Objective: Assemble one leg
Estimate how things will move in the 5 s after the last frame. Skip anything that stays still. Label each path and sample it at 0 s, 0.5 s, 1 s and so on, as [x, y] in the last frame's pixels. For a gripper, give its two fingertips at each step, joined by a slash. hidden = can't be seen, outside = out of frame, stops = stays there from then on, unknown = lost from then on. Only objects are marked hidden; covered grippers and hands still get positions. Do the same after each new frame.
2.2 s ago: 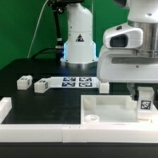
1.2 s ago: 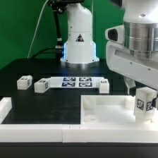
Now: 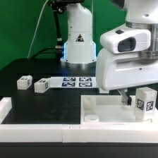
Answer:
gripper: [130, 104]/outside [136, 103]/[152, 100] [136, 102]/[151, 102] [137, 100]/[148, 105] [134, 98]/[151, 108] [130, 101]/outside [130, 104]/outside [134, 105]/[156, 101] [139, 104]/[152, 102] [137, 103]/[151, 104] [137, 101]/[147, 106]

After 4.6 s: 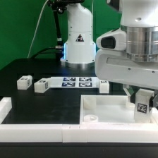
gripper: [136, 102]/[150, 105] [137, 100]/[147, 106] [134, 98]/[151, 109] [131, 100]/outside [132, 103]/outside [130, 106]/[156, 99] [137, 105]/[149, 102] [135, 103]/[149, 104] [137, 101]/[148, 106] [132, 99]/[154, 108] [129, 101]/outside

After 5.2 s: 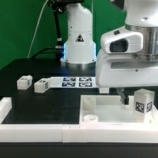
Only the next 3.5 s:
white table leg with markers: [143, 106] [143, 106] [141, 106] [140, 106] [136, 106] [128, 105] [141, 106] [141, 106]
white square tabletop: [118, 112] [118, 112] [116, 111] [115, 111] [111, 108] [104, 105] [115, 110] [115, 110]
gripper: [129, 103]/outside [129, 106]/[154, 99] [131, 106]/[150, 100] [134, 104]/[147, 102] [133, 101]/[147, 104] [125, 98]/[136, 104] [120, 94]/[137, 107] [119, 93]/[138, 108]

